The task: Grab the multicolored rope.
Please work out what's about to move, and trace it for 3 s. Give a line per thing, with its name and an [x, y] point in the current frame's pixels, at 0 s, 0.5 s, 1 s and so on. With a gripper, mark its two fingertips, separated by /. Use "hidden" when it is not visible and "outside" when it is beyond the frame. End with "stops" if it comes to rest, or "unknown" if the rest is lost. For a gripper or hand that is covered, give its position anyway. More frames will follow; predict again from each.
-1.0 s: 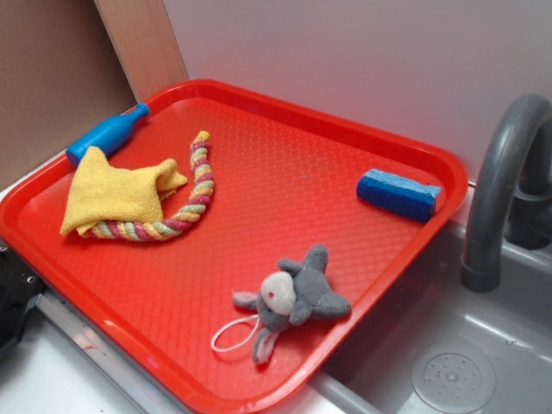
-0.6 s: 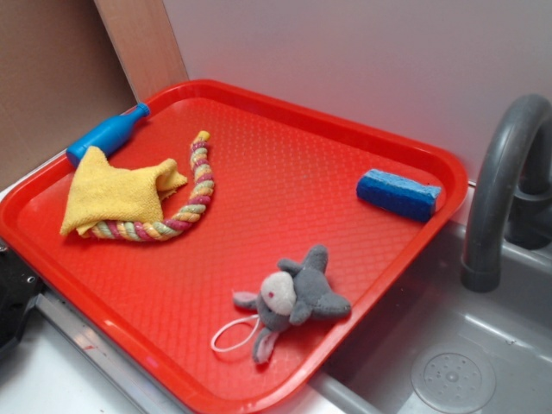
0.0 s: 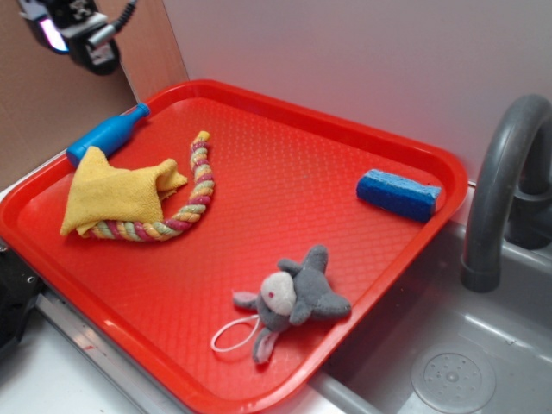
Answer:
multicolored twisted rope: [179, 223] [179, 223] [179, 223] [179, 223] [179, 223] [169, 194] [160, 166]
robot's right gripper: [64, 51]/[94, 65] [122, 117]/[142, 133] [161, 166]/[176, 192] [151, 199]/[167, 230] [155, 218]/[170, 251] [163, 233]/[170, 255] [164, 208]/[171, 223]

